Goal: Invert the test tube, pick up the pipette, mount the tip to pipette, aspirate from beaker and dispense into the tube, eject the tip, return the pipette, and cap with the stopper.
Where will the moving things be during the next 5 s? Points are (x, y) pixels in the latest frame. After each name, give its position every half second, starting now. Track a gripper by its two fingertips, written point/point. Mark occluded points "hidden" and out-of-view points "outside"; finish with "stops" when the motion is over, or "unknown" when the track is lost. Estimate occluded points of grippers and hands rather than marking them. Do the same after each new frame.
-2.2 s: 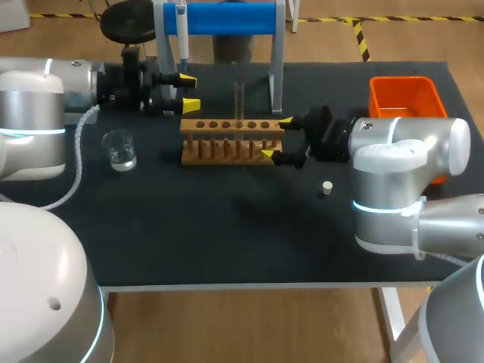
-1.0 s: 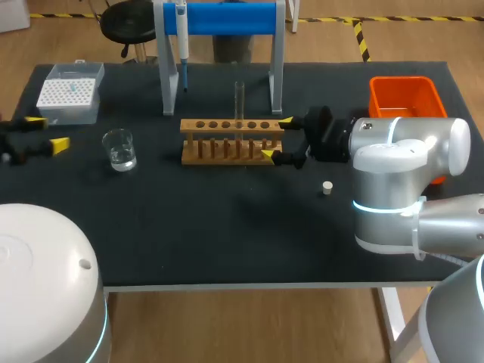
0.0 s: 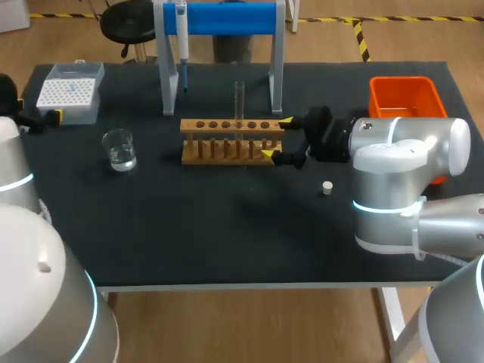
robot's left gripper: (25, 103)/(59, 111) (31, 98)/(66, 104) (38, 94)/(73, 98) (41, 92)/(75, 96) (41, 92)/(75, 97) (43, 92)/(76, 96) (47, 86)/(79, 91) (50, 83)/(82, 88) (59, 84)/(79, 87) (62, 84)/(78, 86) (63, 84)/(77, 86)

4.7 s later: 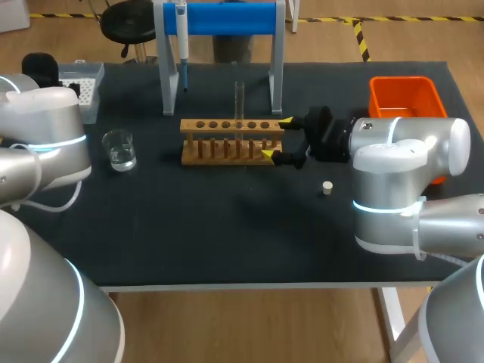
robot's left gripper: (63, 84)/(77, 86) (63, 83)/(78, 85) (64, 83)/(78, 84) (64, 82)/(79, 84) (65, 82)/(79, 84) (66, 82)/(80, 84) (71, 83)/(74, 83) (72, 82)/(74, 82) (71, 80)/(74, 80) (70, 78)/(73, 78) (68, 74)/(70, 75)

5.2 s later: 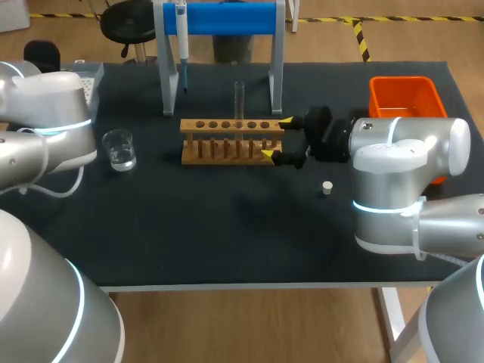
blue pipette tip: hidden hidden hidden hidden hidden hidden (145, 77) (177, 82) (201, 82) (215, 83) (213, 84)
robot's left gripper: (67, 72)/(70, 73) (66, 68)/(68, 68) (64, 63)/(67, 63) (73, 54)/(76, 54) (70, 53)/(72, 54) (100, 52)/(102, 54) (149, 64)/(150, 66) (182, 69)/(183, 71) (209, 69)/(210, 71) (226, 70)/(227, 72) (221, 68)/(222, 70)

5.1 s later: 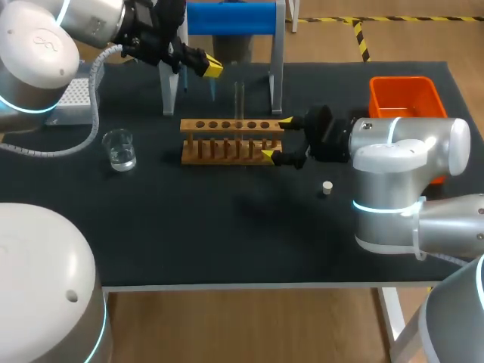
blue pipette tip: (213, 84) (213, 84) (213, 84) (214, 84) (218, 85) (220, 87) (219, 87) (219, 87) (219, 87) (219, 87) (236, 94)
robot's left gripper: (221, 68)/(221, 70) (221, 69)/(222, 70) (221, 69)/(222, 70) (221, 69)/(222, 70) (229, 69)/(229, 71) (229, 72)/(230, 74) (229, 73)/(229, 75) (229, 73)/(229, 75) (229, 73)/(229, 75) (229, 73)/(230, 75) (226, 65)/(232, 82)
robot's right gripper: (261, 152)/(276, 127) (261, 151)/(276, 125) (267, 142)/(279, 112) (279, 134)/(283, 103) (257, 128)/(258, 96) (237, 122)/(239, 91) (221, 110)/(223, 82) (211, 102)/(212, 75) (205, 95)/(205, 80) (205, 88)/(205, 86) (214, 93)/(214, 91)

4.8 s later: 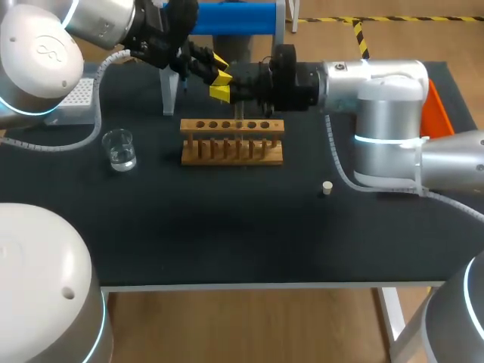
blue pipette tip: (219, 87) (260, 105) (298, 121) (323, 131) (343, 139) stops
robot's left gripper: (228, 70)/(230, 78) (225, 60)/(233, 88) (225, 60)/(233, 88) (225, 60)/(233, 88) (225, 60)/(233, 88) (225, 60)/(233, 88) (225, 60)/(233, 88) (170, 48)/(186, 72) (149, 43)/(174, 62) (150, 40)/(182, 53) (155, 34)/(189, 43)
robot's right gripper: (207, 90)/(207, 88) (237, 105)/(236, 103) (286, 124)/(286, 122) (318, 135)/(317, 133) (329, 142)/(328, 140) stops

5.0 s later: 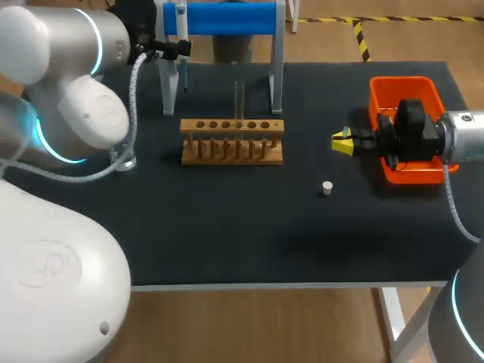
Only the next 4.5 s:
robot's left gripper: (155, 34)/(189, 43) (161, 31)/(197, 38) (160, 29)/(198, 33) (162, 28)/(199, 31) (162, 26)/(198, 28) (163, 24)/(199, 27) (164, 17)/(199, 21) (168, 17)/(195, 19) (169, 17)/(192, 19) (173, 18)/(190, 19)

